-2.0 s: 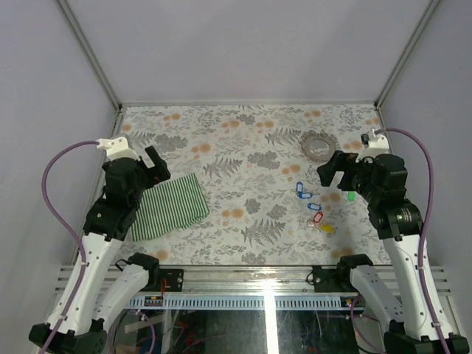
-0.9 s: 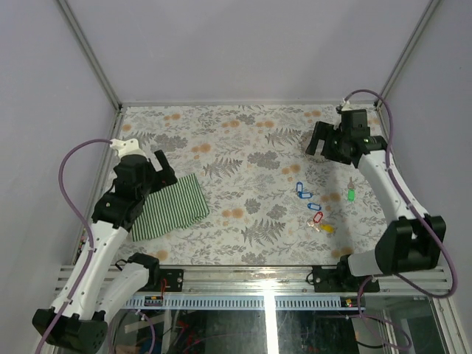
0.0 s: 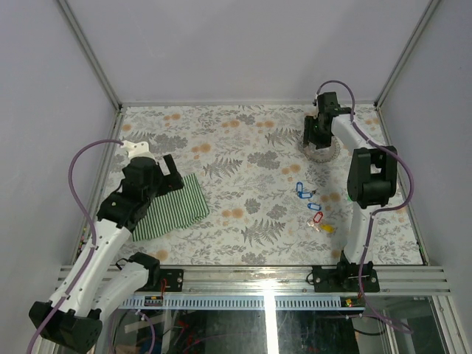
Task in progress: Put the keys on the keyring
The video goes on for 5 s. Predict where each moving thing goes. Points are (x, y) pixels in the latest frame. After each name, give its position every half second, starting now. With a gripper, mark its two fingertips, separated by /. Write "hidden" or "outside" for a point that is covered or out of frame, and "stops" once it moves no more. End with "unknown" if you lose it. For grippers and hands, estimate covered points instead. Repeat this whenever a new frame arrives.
metal disc with keyrings: (320, 147) (320, 147) (320, 147) (319, 147) (311, 151) (280, 174) (266, 204) (268, 210) stops
robot's left gripper: (153, 182)/(179, 175) (155, 183)/(181, 175) (155, 183)/(181, 176) (155, 183)/(181, 176) (155, 183)/(182, 176) (156, 183)/(182, 176) (158, 184)/(184, 177) (159, 184)/(185, 177) (161, 186)/(186, 178) (163, 188)/(188, 182) (166, 189)/(191, 183)
robot's right gripper: (305, 147)/(317, 148) (306, 152)/(314, 153) (306, 155)/(310, 155) (306, 156)/(310, 157) (303, 158)/(303, 158) (270, 180)/(270, 180) (271, 219)/(274, 218) (275, 213)/(287, 209) (276, 209)/(290, 207) (274, 189)/(282, 189) (268, 189)/(275, 189)

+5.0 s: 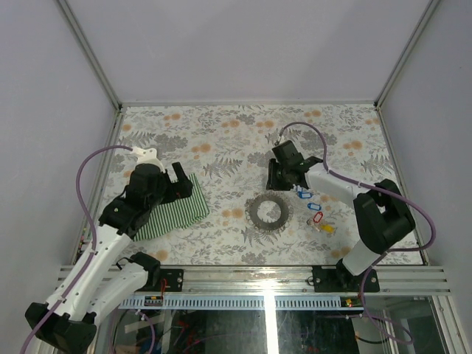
metal disc with keyrings: (268, 212) (268, 212) (268, 212) (268, 210) (265, 206) (261, 204) (250, 190) (264, 198) (268, 202) (271, 194) (260, 180)
robot's left gripper: (166, 189)/(191, 183) (167, 189)/(192, 184) (168, 190)/(193, 184) (168, 190)/(193, 184) (177, 171)/(202, 169) (212, 161)/(229, 169) (232, 164)/(243, 173) (244, 168)/(255, 178) (246, 166)/(259, 178) (246, 166)/(260, 178) (239, 156)/(256, 170)
robot's right gripper: (268, 189)/(275, 189) (267, 191)/(273, 191) (268, 192)/(271, 192) (269, 190)/(269, 190) (260, 178)/(260, 178) (257, 182)/(257, 182) (260, 179)/(260, 179) (260, 177)/(260, 177) (262, 175)/(262, 175) (265, 171)/(265, 171) (267, 167)/(267, 167)

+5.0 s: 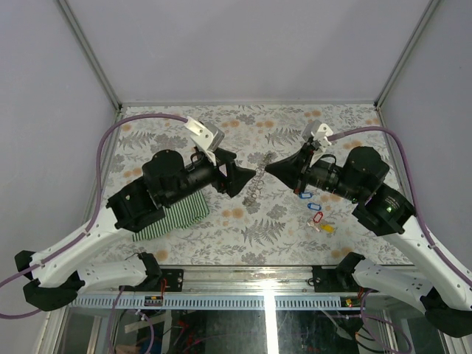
metal disc with keyrings: (259, 179) (261, 184) (262, 182) (263, 191) (264, 197) (262, 203) (270, 213) (268, 205) (266, 198) (264, 203) (265, 196)
robot's left gripper: (238, 156)/(256, 170) (242, 160)/(259, 178) (252, 167)/(262, 183) (258, 179)/(262, 188) (252, 175)/(257, 191) (256, 183)/(258, 191) (261, 187)/(263, 196) (262, 188)/(265, 199) (263, 189)/(264, 197) (263, 189)/(263, 192) (260, 187)/(262, 196)
robot's right gripper: (267, 167)/(267, 167) (266, 165)/(266, 165) (266, 169)/(266, 169) (269, 174)/(269, 174) (269, 181)/(269, 181) (270, 191)/(270, 191) (269, 190)/(269, 190) (268, 186)/(268, 186) (269, 182)/(269, 182) (269, 181)/(269, 181) (269, 178)/(269, 178)

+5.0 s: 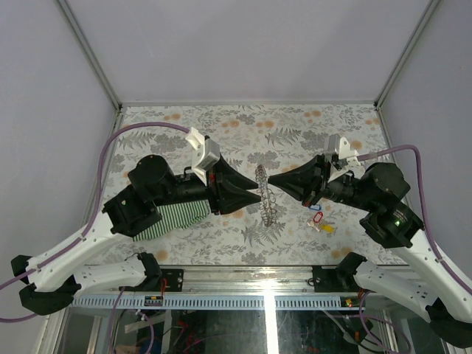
metal disc with keyrings: (265, 195) (265, 195) (260, 203) (256, 213) (253, 210) (252, 207) (251, 207) (254, 215) (251, 221) (247, 216) (252, 219)
robot's left gripper: (260, 186)/(262, 196) (232, 156)/(240, 167) (230, 179)/(235, 196) (242, 195)/(243, 203) (251, 193)/(252, 202) (252, 192)/(253, 199) (254, 197)/(254, 197) (250, 201)/(250, 201) stops
robot's right gripper: (269, 178)/(269, 178) (266, 175)/(266, 175) (262, 193)/(262, 193) (256, 196)/(256, 196) (256, 195)/(256, 195) (255, 195)/(255, 195) (253, 195)/(253, 195) (262, 201)/(262, 196) (260, 201)/(259, 193) (255, 205)/(254, 196) (252, 207)/(251, 200)

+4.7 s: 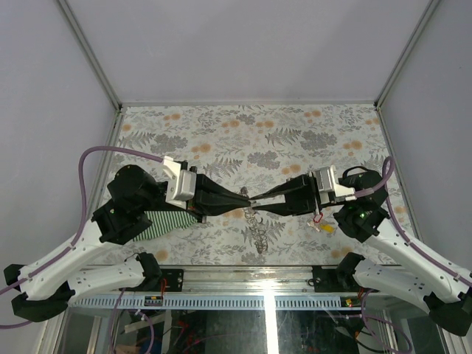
metal disc with keyrings: (254, 220) (251, 217) (249, 218) (256, 214) (261, 204) (260, 204) (260, 204) (263, 204) (264, 211) (263, 218) (261, 220)
robot's left gripper: (252, 202)/(252, 202) (254, 202)/(254, 202) (253, 202)/(253, 202) (239, 195)/(240, 205) (236, 191)/(238, 201) (241, 192)/(243, 201) (249, 188)/(251, 198) (248, 188)/(249, 197) (254, 190)/(256, 198) (262, 198)/(262, 204) (265, 203)/(265, 207)
robot's right gripper: (253, 206)/(251, 199) (251, 207)/(250, 200) (251, 203)/(251, 203) (258, 199)/(258, 199) (263, 192)/(263, 192) (264, 191)/(264, 191) (265, 191)/(265, 191) (267, 189)/(267, 189) (270, 201)/(270, 201) (267, 206)/(267, 206) (265, 207)/(265, 207)

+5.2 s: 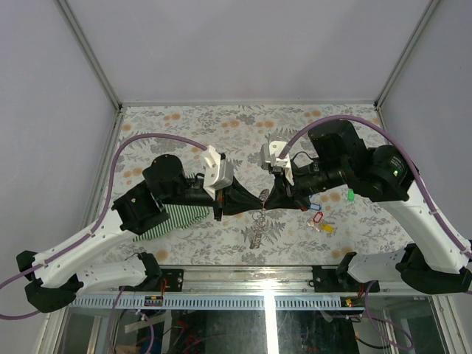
metal disc with keyrings: (260, 218) (252, 216) (251, 212) (251, 212) (253, 213) (255, 214) (257, 213) (263, 211) (262, 206) (266, 210) (263, 210)
robot's left gripper: (265, 206)/(265, 206) (256, 202)/(256, 202) (252, 198)/(252, 198) (252, 196)/(252, 196) (253, 193)/(253, 193) (254, 194)/(254, 194) (254, 194)/(254, 199) (248, 191)/(248, 198) (254, 186)/(255, 194) (262, 187)/(263, 193) (266, 190)/(267, 193)
robot's right gripper: (265, 207)/(265, 207) (265, 206)/(264, 197) (257, 195)/(258, 187) (256, 195)/(256, 188) (255, 198)/(255, 189) (253, 194)/(253, 193) (255, 196)/(255, 196) (265, 192)/(265, 192) (268, 190)/(268, 190) stops

